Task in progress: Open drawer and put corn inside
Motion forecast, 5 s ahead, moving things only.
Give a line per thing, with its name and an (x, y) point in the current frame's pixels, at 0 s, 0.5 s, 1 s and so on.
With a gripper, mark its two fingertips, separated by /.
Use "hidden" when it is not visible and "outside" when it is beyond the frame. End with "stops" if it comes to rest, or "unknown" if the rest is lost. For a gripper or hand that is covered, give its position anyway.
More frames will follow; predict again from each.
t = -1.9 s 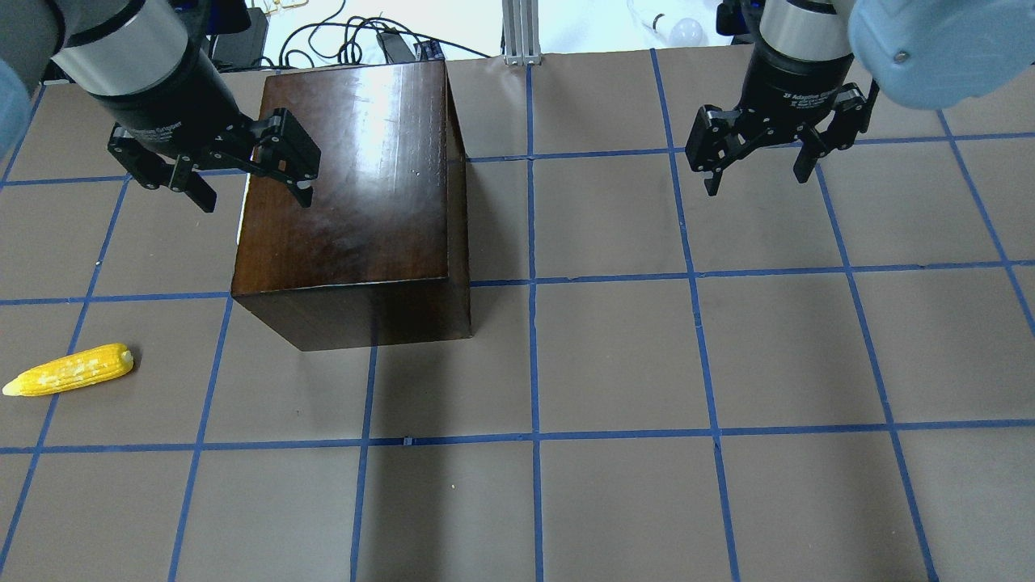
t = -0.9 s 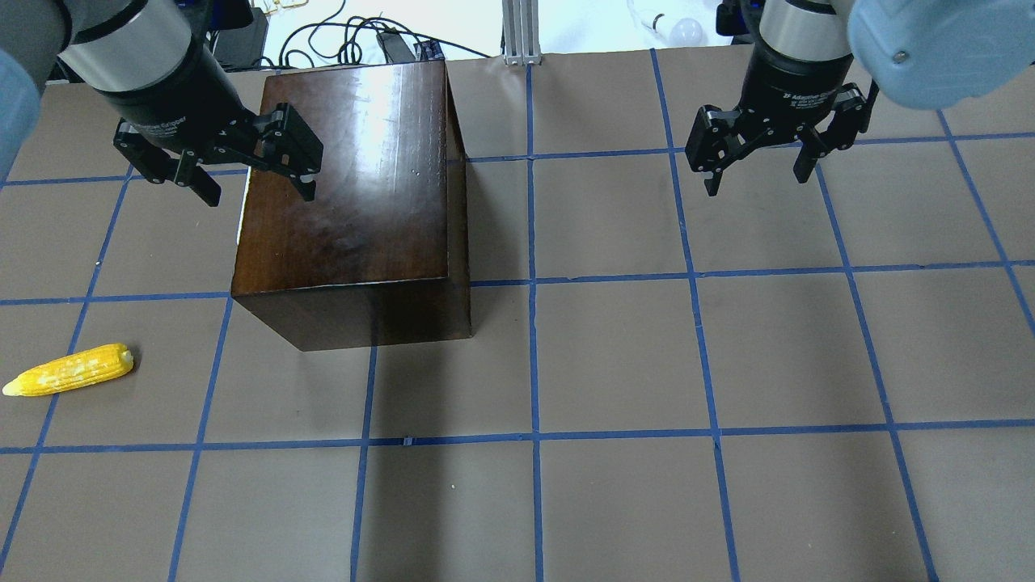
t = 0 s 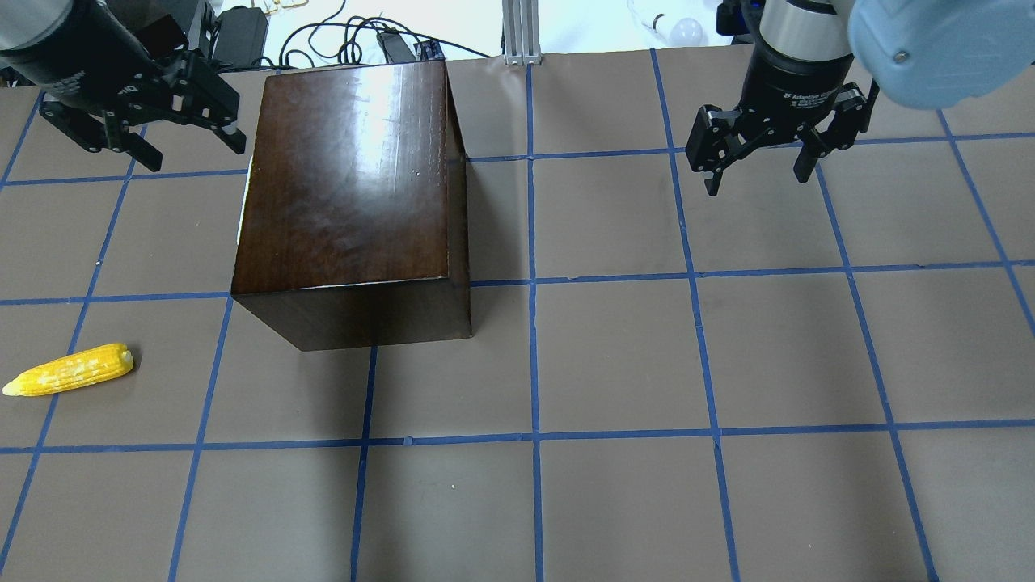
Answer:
wooden drawer with white handle: (328, 207) (328, 207) (328, 207) (328, 207) (328, 207) (328, 207) (328, 207) (328, 207) (320, 207) (307, 207) (297, 207)
robot's left gripper: (164, 165)/(242, 148) (116, 179)/(178, 169) (137, 194)/(186, 185) (175, 197)/(217, 185) (205, 196)/(243, 181) (221, 203)/(257, 187) (226, 207)/(262, 192) (226, 211)/(262, 195) (214, 212)/(253, 198) (199, 215)/(241, 204) (190, 212)/(232, 202)

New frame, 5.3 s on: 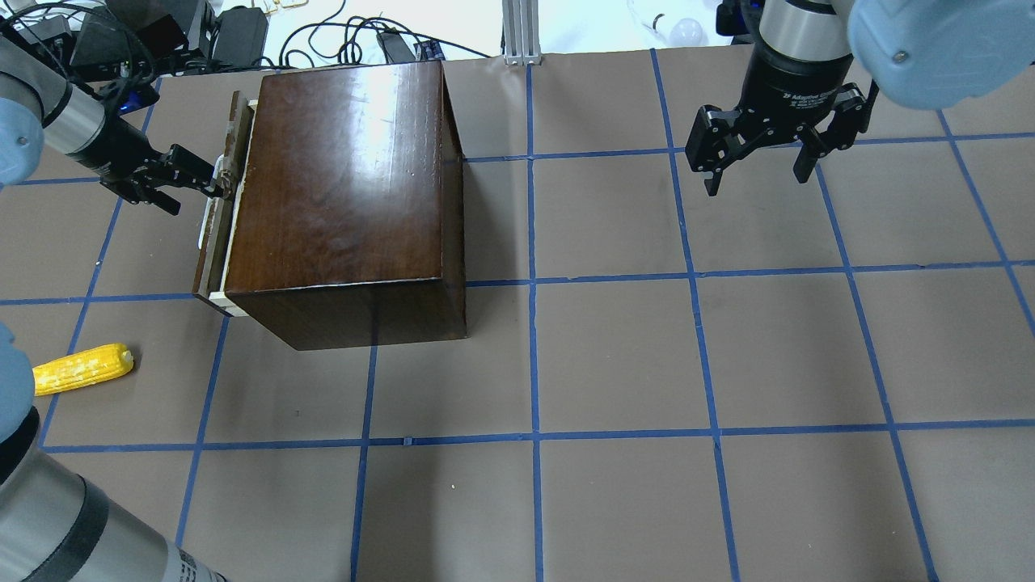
wooden drawer with white handle: (291, 207) (278, 208) (254, 210) (240, 212) stops
robot's left gripper: (181, 210)/(224, 199) (169, 213)/(211, 202) (145, 218)/(187, 205) (128, 221)/(170, 207) (109, 218)/(154, 206) (51, 238)/(100, 246) (47, 306)/(73, 336) (39, 343)/(51, 391) (57, 352)/(58, 406) (68, 331)/(65, 386) (80, 335)/(75, 388)

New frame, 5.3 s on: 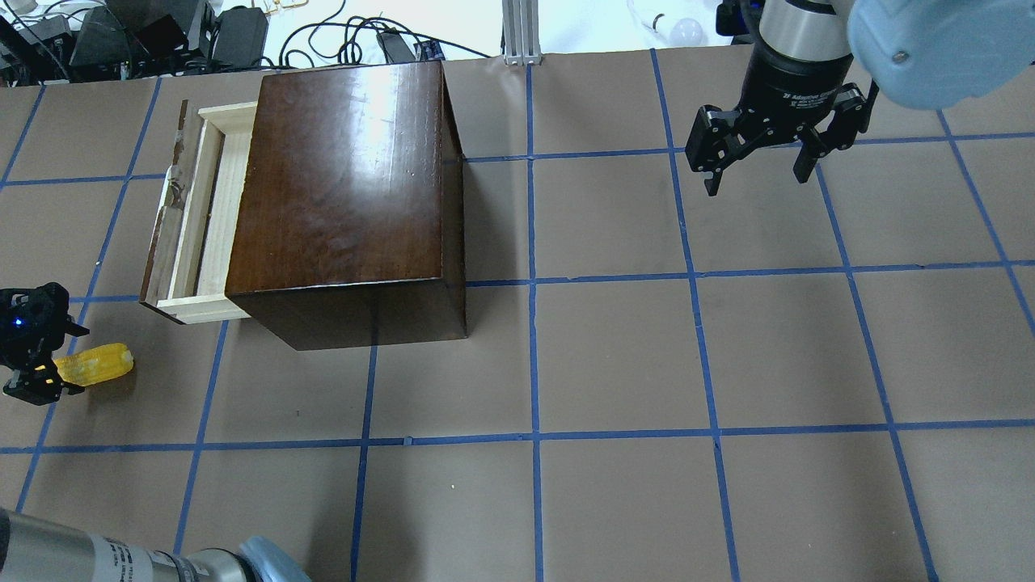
yellow corn cob: (71, 370) (71, 363) (68, 350) (40, 322) (37, 280) (54, 222) (105, 190) (156, 183) (180, 183) (215, 192) (218, 192)
robot's left gripper: (85, 337)/(81, 390) (91, 340)/(88, 386) (92, 343)/(92, 362) (58, 319)/(61, 336) (36, 279)/(46, 292) (43, 206)/(59, 212) (123, 179)/(143, 180) (170, 173)/(189, 172) (195, 171)/(213, 169) (186, 171)/(232, 166) (165, 157)/(227, 152)

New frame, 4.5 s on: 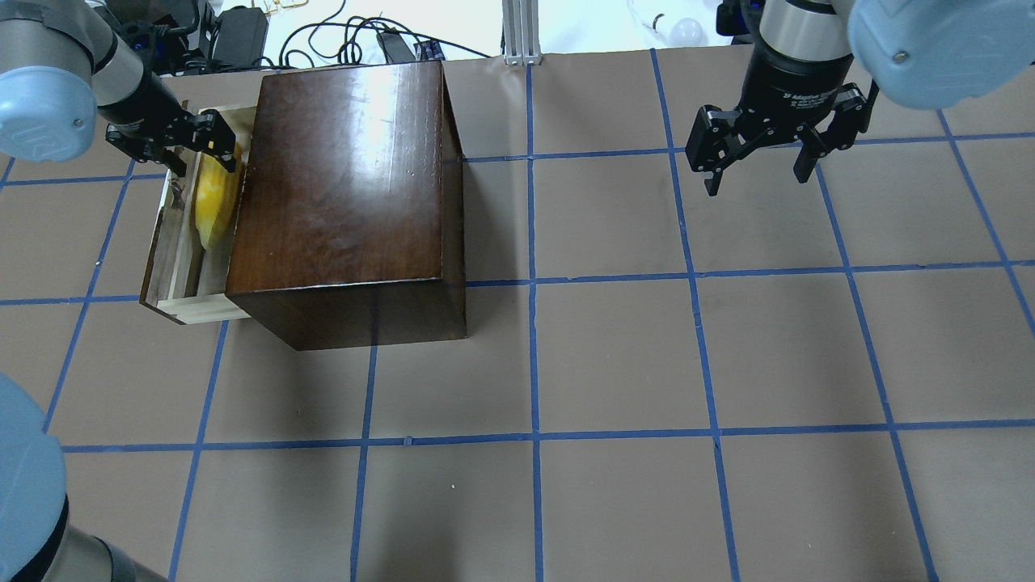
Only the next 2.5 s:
robot's left gripper: (188, 171)/(231, 167) (166, 158)/(227, 153) (155, 129)/(224, 124) (199, 130)/(279, 133) (204, 162)/(289, 167) (205, 165)/(289, 169)

